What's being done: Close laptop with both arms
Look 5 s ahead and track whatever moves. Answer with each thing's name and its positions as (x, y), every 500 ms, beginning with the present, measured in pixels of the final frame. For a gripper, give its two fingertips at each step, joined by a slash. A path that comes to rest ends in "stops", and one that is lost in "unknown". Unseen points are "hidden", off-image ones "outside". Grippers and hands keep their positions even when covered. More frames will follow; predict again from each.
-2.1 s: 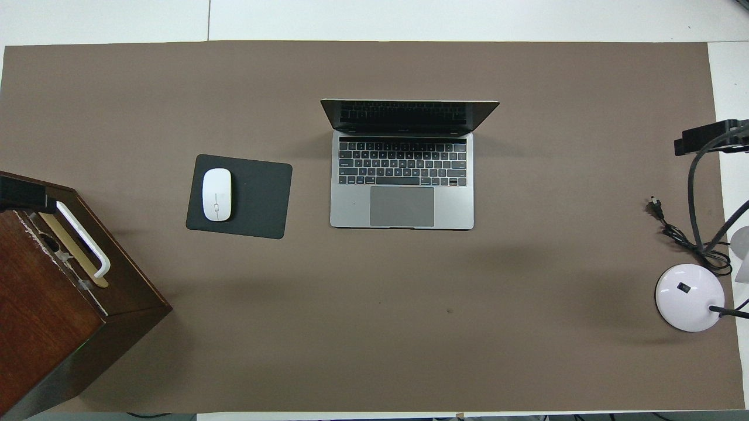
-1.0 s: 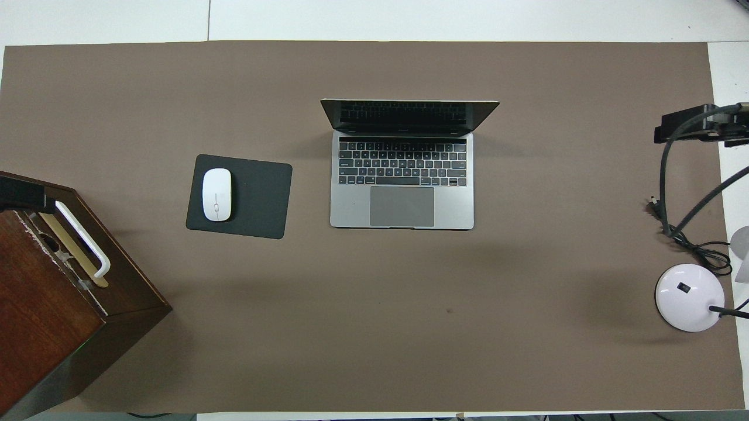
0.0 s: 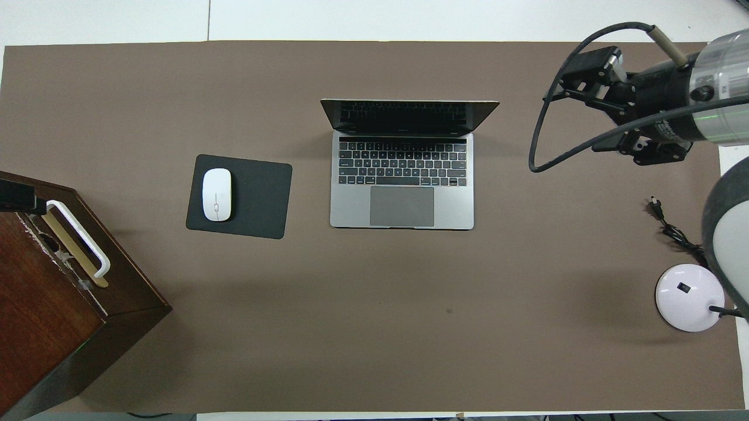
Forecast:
robot's left gripper: (37, 206)/outside (29, 210)/outside (44, 199)/(43, 199) (125, 177)/(125, 177) (196, 189)/(196, 189) (253, 212)/(253, 212) (296, 223)/(295, 223) (329, 222)/(329, 222) (332, 217)/(332, 216) (336, 212)/(335, 212) (340, 212)/(340, 212)
robot's right gripper: (594, 141)/(549, 96) (577, 127)/(538, 93) (566, 96)/(563, 96) (557, 77)/(557, 77) (508, 63)/(508, 63) (486, 54)/(485, 54) (483, 38)/(482, 38) (486, 37)/(485, 36) (452, 55)/(451, 55) (426, 70)/(426, 70) (423, 71)/(422, 71)

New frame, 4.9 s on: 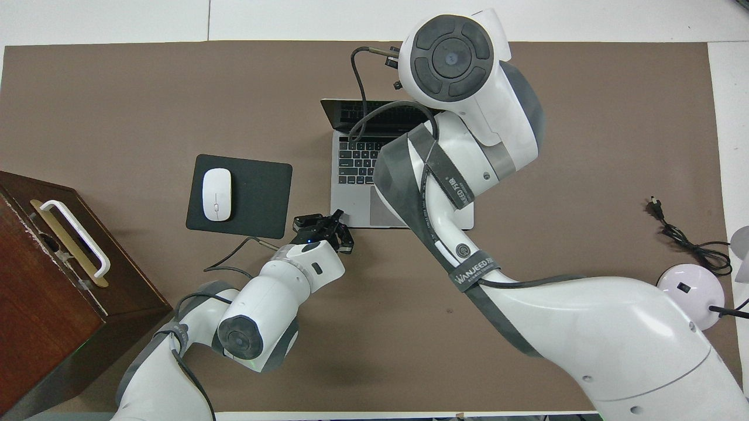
silver laptop: (405, 164) (405, 164) (405, 164) (405, 164) (405, 164) (405, 168) (404, 177) stops
robot's right gripper: (424, 71)/(424, 71) (421, 70)/(420, 70) (420, 71)/(420, 70) (417, 73)/(416, 73) (413, 79)/(412, 79) (406, 94)/(406, 94) (387, 116)/(386, 116) (380, 129)/(380, 129) (370, 136)/(370, 136) (365, 140)/(365, 139) (361, 145)/(361, 144)

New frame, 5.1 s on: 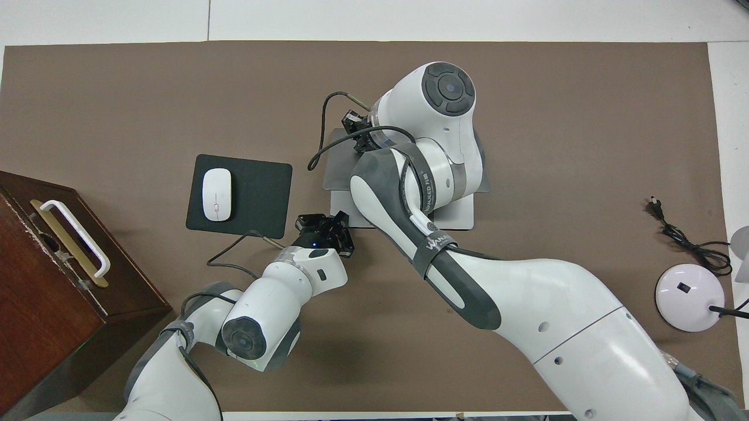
robot's left gripper: (342, 212)/(341, 212) (342, 212)/(341, 212) (342, 212)/(341, 212) (342, 212)/(341, 212) (342, 212)/(341, 212) (342, 212)/(341, 212) (342, 212)/(341, 212) (341, 212)/(341, 212) (341, 211)/(340, 211) (334, 210)/(334, 209) (325, 211)/(325, 211)
robot's right gripper: (360, 146)/(359, 145) (360, 149)/(359, 148) (371, 159)/(370, 159) (373, 162)/(373, 162) (374, 166)/(374, 165) (375, 168)/(375, 167) (375, 167)/(375, 167) (381, 168)/(380, 168) (400, 167)/(400, 167) (456, 149)/(455, 149) (565, 135)/(564, 135)

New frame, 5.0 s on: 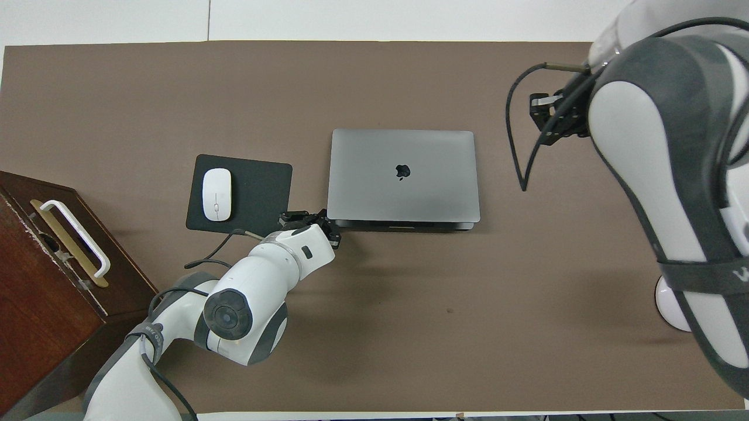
robot's left gripper: (325, 211)/(325, 211) (319, 218)/(319, 218) (290, 219)/(290, 218) (219, 199)/(219, 199) (103, 197)/(102, 197) (63, 196)/(35, 198) (51, 203)/outside (45, 200)/outside (61, 197)/outside stops
robot's right gripper: (552, 137)/(551, 137) (680, 123)/(658, 127) outside/(691, 126) (745, 136)/(676, 144) (738, 140)/(672, 147) (744, 139)/(677, 145) outside/(703, 169) outside/(695, 178) outside/(685, 198) outside/(688, 223) outside/(692, 225)

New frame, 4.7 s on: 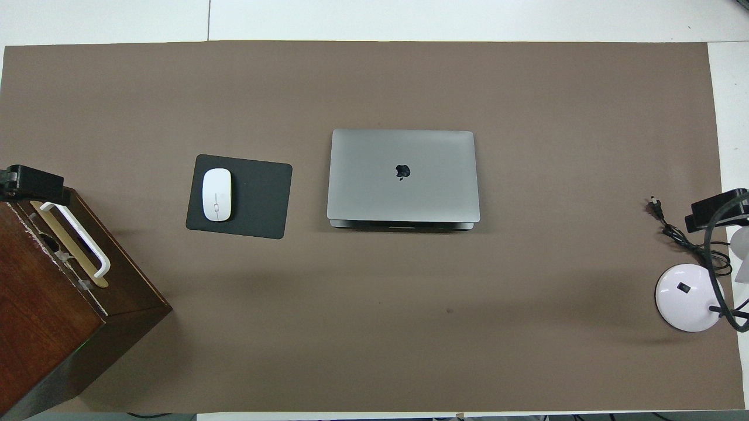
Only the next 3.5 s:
robot's right gripper: outside/(693, 223) outside/(692, 225) outside/(681, 217) (741, 197)/(674, 199) (737, 191)/(671, 192) stops

